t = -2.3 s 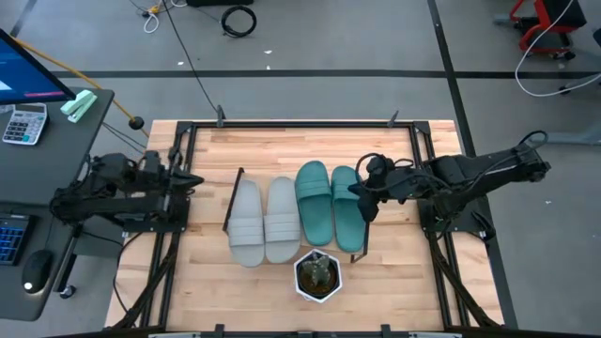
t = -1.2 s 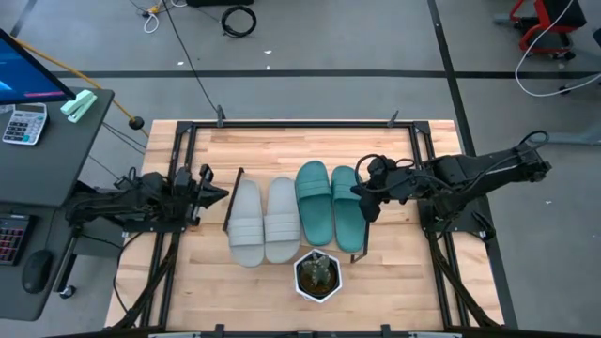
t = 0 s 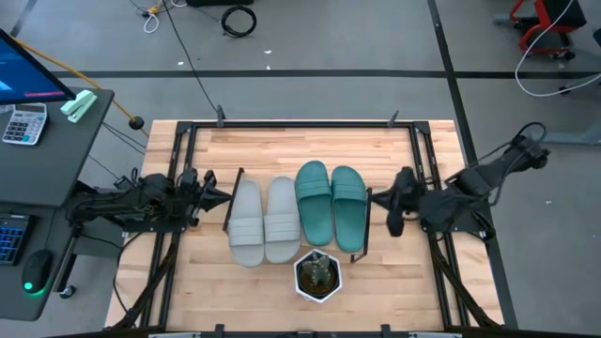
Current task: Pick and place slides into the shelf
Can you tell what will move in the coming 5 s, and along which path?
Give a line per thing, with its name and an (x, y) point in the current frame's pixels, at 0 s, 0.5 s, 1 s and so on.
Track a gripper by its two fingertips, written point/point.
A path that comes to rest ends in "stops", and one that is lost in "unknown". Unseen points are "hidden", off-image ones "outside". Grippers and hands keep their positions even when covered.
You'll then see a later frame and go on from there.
robot's right gripper: (366, 200)/(366, 200) (385, 198)/(385, 198) (387, 210)/(387, 210) (378, 199)/(378, 199) (373, 189)/(373, 189) (383, 182)/(383, 182) (381, 188)/(381, 188) (377, 196)/(377, 196) (375, 199)/(375, 199) stops

